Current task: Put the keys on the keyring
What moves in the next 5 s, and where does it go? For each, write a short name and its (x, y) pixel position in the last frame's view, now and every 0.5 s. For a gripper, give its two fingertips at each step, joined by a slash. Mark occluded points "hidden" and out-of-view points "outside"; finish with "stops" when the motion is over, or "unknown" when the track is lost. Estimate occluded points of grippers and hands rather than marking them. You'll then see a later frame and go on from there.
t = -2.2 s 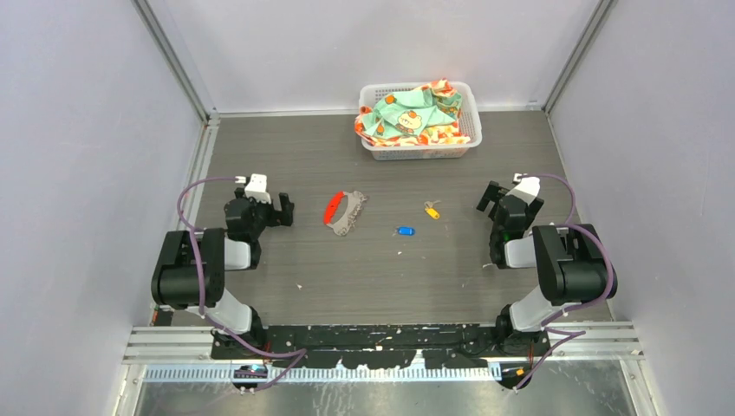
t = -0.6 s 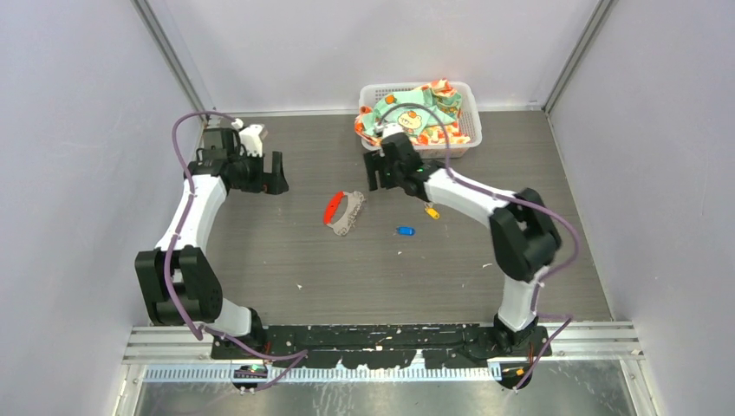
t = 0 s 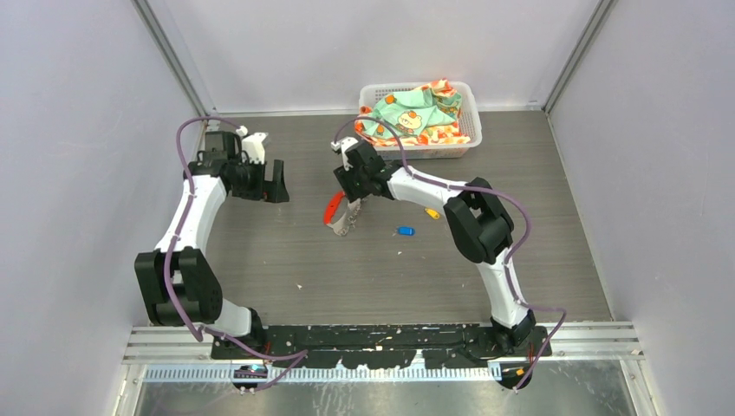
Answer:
metal keyring plate with red handle: (343, 213) (343, 213) (342, 213) (341, 213) (344, 198) (335, 211) (319, 258) (326, 264) (319, 266) (312, 267) (328, 262)
robot's left gripper: (260, 195)/(287, 198) (261, 197)/(287, 201) (264, 198)/(289, 203) (264, 196)/(289, 201) (269, 196)/(292, 204) (293, 198)/(306, 224) (293, 220)/(300, 249) (303, 230)/(306, 245) (308, 240)/(309, 249) (311, 243)/(311, 248) (313, 243)/(313, 244)
robot's right gripper: (347, 196)/(360, 188) (350, 196)/(357, 191) (352, 190)/(355, 189) (355, 188)/(355, 188) (353, 188)/(353, 188) (326, 185)/(326, 185) (328, 224)/(328, 224) (324, 233)/(324, 233) (313, 241)/(313, 241) stops

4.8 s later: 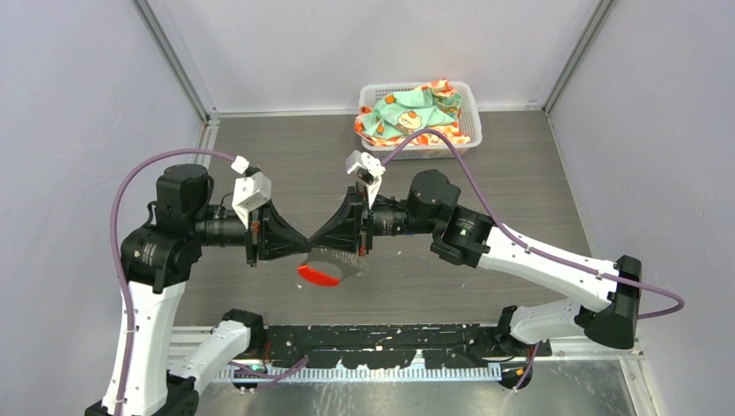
metal keyring plate with red handle: (331, 265) (324, 257) (319, 253) (318, 258) (320, 261) (323, 265) (326, 268) (321, 268) (327, 267) (324, 265) (321, 265)
robot's right gripper: (309, 241)/(309, 241) (321, 249)/(323, 225) (347, 238)/(350, 217) (330, 247)/(331, 233) (327, 257)/(325, 247) (325, 254)/(324, 247) (325, 246)/(324, 238) (322, 248)/(321, 240) (317, 245)/(317, 245) (324, 246)/(324, 246) (322, 239)/(322, 239)

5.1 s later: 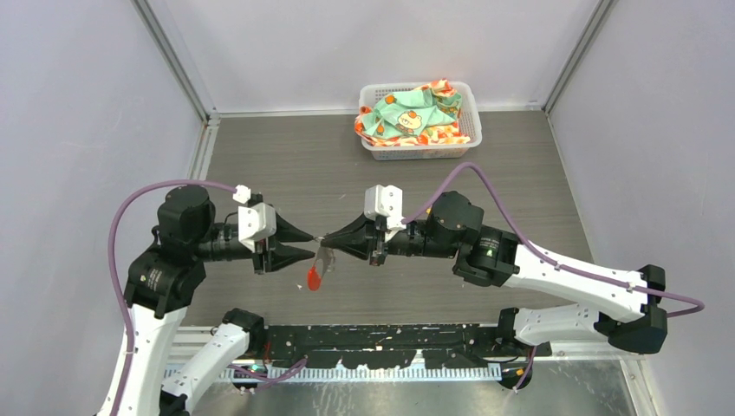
metal keyring plate with red handle: (320, 265) (330, 270) (335, 270) (335, 267) (333, 265) (326, 267) (320, 269) (326, 270) (326, 270) (325, 264) (329, 261)
robot's right gripper: (322, 240)/(322, 240) (314, 244)/(314, 244) (313, 245)/(313, 245) (311, 245)/(311, 245) (313, 237)/(313, 220) (320, 249)/(319, 240) (315, 250)/(315, 244) (313, 246)/(313, 242) (316, 244)/(316, 244) (324, 227)/(324, 227) (318, 228)/(318, 228)

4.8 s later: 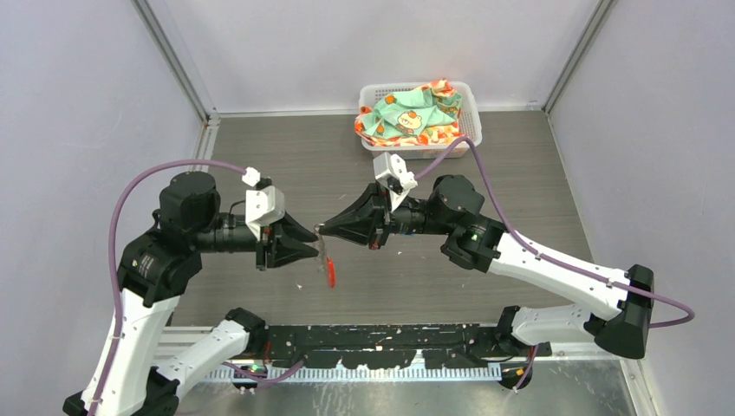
robot's right gripper: (320, 227)/(320, 227) (315, 236)/(315, 236) (316, 240)/(316, 240) (317, 240)/(317, 240) (316, 242)/(316, 240) (326, 240)/(326, 235) (322, 242)/(321, 239) (321, 243)/(321, 242) (320, 245)/(319, 243) (316, 242)/(316, 242) (324, 230)/(324, 230)

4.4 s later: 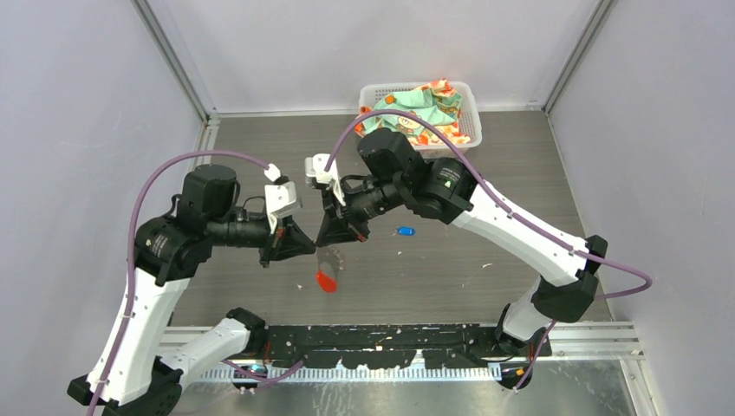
metal keyring plate with red handle: (328, 269) (328, 264) (328, 259) (327, 254) (334, 257) (319, 243) (329, 263) (345, 275) (330, 282) stops
robot's left gripper: (316, 248)/(316, 249) (307, 245)/(310, 260) (319, 237)/(321, 253) (317, 228)/(324, 264) (319, 243)/(321, 252) (323, 247)/(323, 258) (319, 240)/(320, 251) (329, 240)/(327, 252) (326, 249)/(326, 250) (319, 235)/(319, 270) (310, 222)/(318, 255)
robot's right gripper: (317, 243)/(317, 243) (323, 232)/(323, 232) (323, 229)/(323, 229) (321, 223)/(321, 223) (319, 223)/(319, 223) (322, 221)/(322, 221) (336, 231)/(336, 231) (329, 243)/(329, 243) (325, 250)/(325, 250) stops

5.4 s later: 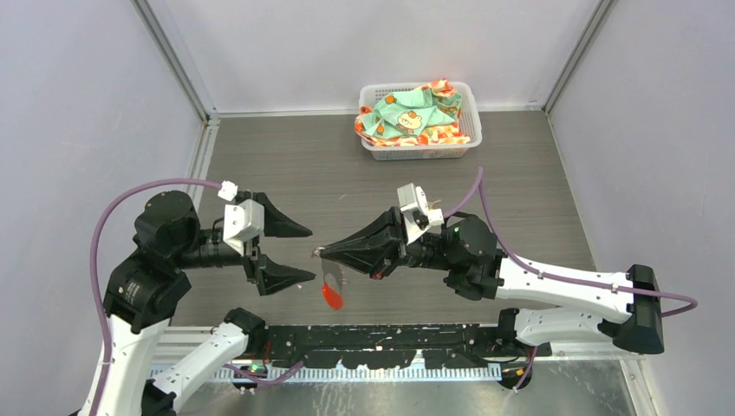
metal keyring plate with red handle: (332, 282) (327, 287) (325, 290) (324, 291) (322, 288) (320, 283) (319, 283) (317, 284) (327, 275) (317, 270) (305, 266)
robot's left gripper: (313, 233)/(317, 271) (311, 223)/(316, 242) (310, 235)/(314, 261) (320, 250)/(319, 265) (319, 252)/(319, 262) (307, 234)/(312, 269) (316, 247)/(316, 264) (319, 254)/(319, 255) (316, 252)/(316, 252) (309, 250)/(309, 250) (308, 244)/(308, 245)
robot's right gripper: (321, 250)/(321, 250) (318, 255)/(318, 255) (318, 258)/(318, 258) (317, 257)/(317, 257) (317, 254)/(317, 254) (316, 254)/(316, 254) (316, 254)/(316, 254) (316, 253)/(316, 253) (319, 261)/(319, 250) (331, 249)/(332, 230) (318, 259)/(317, 244)

